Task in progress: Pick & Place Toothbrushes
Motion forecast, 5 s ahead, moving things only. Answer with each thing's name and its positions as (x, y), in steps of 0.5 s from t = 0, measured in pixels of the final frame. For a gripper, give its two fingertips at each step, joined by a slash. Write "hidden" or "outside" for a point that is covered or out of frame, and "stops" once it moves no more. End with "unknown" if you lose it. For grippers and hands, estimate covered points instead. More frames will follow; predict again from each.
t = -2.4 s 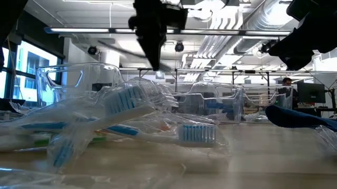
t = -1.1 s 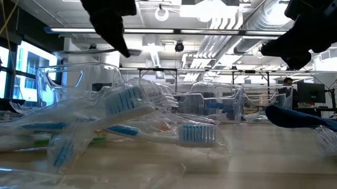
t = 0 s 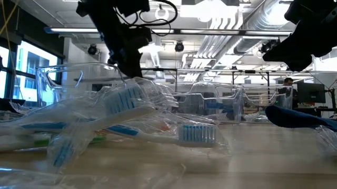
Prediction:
robot's left gripper: (141, 85)/(142, 85) (138, 87)/(138, 87) (134, 88)/(135, 89) (139, 85)/(141, 86) (158, 59)/(158, 59) (160, 28)/(153, 31) outside/(130, 0) outside outside outside (96, 89)/(51, 85)

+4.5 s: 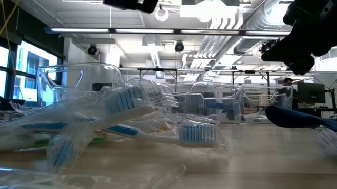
wrapped blue and white toothbrush: (92, 119) (92, 119) (92, 120) (94, 122) (94, 125) (86, 120) (86, 76) (104, 73) (126, 82) (143, 90) (144, 97)
wrapped blue and white toothbrush: (71, 141) (71, 141) (72, 141) (73, 143) (74, 145) (80, 145) (74, 104) (92, 101) (115, 109) (134, 117) (133, 123)
wrapped blue and white toothbrush: (156, 134) (156, 134) (156, 135) (157, 135) (160, 136) (161, 135) (168, 129) (185, 131) (205, 134) (221, 138) (222, 138)
wrapped orange and white toothbrush: (110, 130) (110, 130) (110, 130) (110, 130) (110, 130) (108, 130) (96, 128) (93, 128) stops
robot's left gripper: outside (96, 89)/(51, 85) (114, 99)/(78, 99) (110, 117)/(72, 119) (105, 140)/(65, 147) (93, 142)/(74, 145) (79, 113)/(71, 113) (129, 37)/(124, 35) (151, 47)/(147, 46) (147, 107)/(143, 106) (153, 107)/(148, 107)
robot's right gripper: (263, 58)/(263, 58) (263, 59)/(263, 59) (264, 60)/(263, 60) (264, 60)/(264, 61) (264, 60)/(264, 61) (264, 60)/(264, 61) (264, 61)/(264, 62) (265, 64)/(265, 64) stops

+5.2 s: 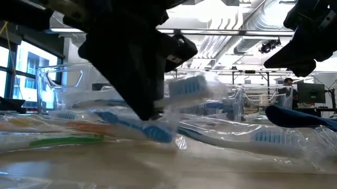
wrapped blue and white toothbrush: (145, 99) (142, 117) (147, 120) (146, 120) (145, 119) (153, 91) (163, 56) (145, 34) (126, 33) (118, 58) (109, 84)
wrapped blue and white toothbrush: (133, 125) (128, 138) (133, 140) (131, 140) (130, 139) stops
wrapped orange and white toothbrush: (91, 128) (86, 128) (80, 128) stops
robot's left gripper: (155, 113)/(150, 113) (154, 135)/(149, 136) (160, 135)/(147, 137) (173, 128)/(154, 129) (172, 128)/(155, 128) (165, 126)/(164, 126) (184, 63)/(183, 63) (179, 30)/(179, 30) (139, 45)/(139, 45) (137, 73)/(137, 73) (132, 82)/(132, 82)

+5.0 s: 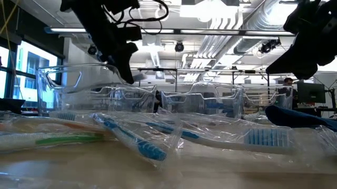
robot's left gripper: (132, 82)/(132, 82) (130, 83)/(131, 84) (130, 83)/(132, 84) (130, 84)/(131, 85) (130, 84)/(131, 85) (131, 83)/(132, 84) (131, 83)/(132, 84) (144, 61)/(144, 62) (140, 41)/(138, 42) (140, 40)/(138, 41) (142, 36)/(140, 37)
robot's right gripper: (267, 71)/(267, 71) (267, 75)/(267, 75) (268, 75)/(268, 75) (263, 68)/(263, 69) (262, 64)/(262, 65) (258, 63)/(258, 63) stops

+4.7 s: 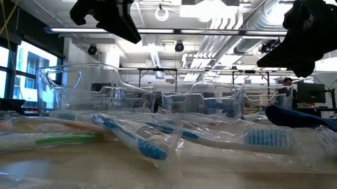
robot's left gripper: (140, 40)/(138, 41) (141, 24)/(138, 22) outside outside outside outside outside (68, 6)/(68, 6) (33, 43)/(33, 43) (33, 43)/(33, 43) (45, 41)/(31, 29)
robot's right gripper: (258, 64)/(258, 64) (258, 64)/(258, 64) (258, 64)/(258, 64) (258, 64)/(258, 64) (258, 64)/(258, 64) (258, 64)/(258, 64) (260, 66)/(260, 66) (261, 69)/(261, 70) stops

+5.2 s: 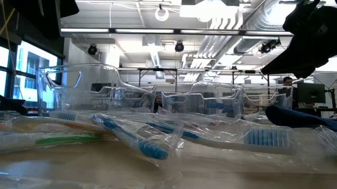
wrapped blue and white toothbrush: (132, 137) (132, 137) (132, 137) (132, 137) (132, 136) (132, 136) (133, 136) (139, 135) (144, 134) (150, 135) (160, 130)
wrapped blue and white toothbrush: (218, 139) (218, 139) (218, 139) (218, 139) (219, 139) (220, 139) (220, 140) (221, 140) (223, 141) (233, 142) (241, 139)
wrapped green and white toothbrush: (42, 141) (42, 141) (42, 141) (42, 141) (44, 140) (45, 140) (45, 139) (50, 138) (53, 138) (54, 138) (67, 131)
wrapped orange and white toothbrush: (80, 128) (80, 128) (80, 128) (80, 128) (81, 126) (82, 126) (83, 126) (88, 126) (92, 125) (95, 125) (111, 115)
robot's left gripper: (54, 35)/(35, 15) (46, 74)/(25, 62) (2, 109)/outside (7, 109)/outside (2, 147)/outside (2, 154)/outside (2, 155)/outside (28, 149)/(21, 152) (27, 149)/(20, 152) (19, 152)/(15, 153) (53, 140)/(53, 140)

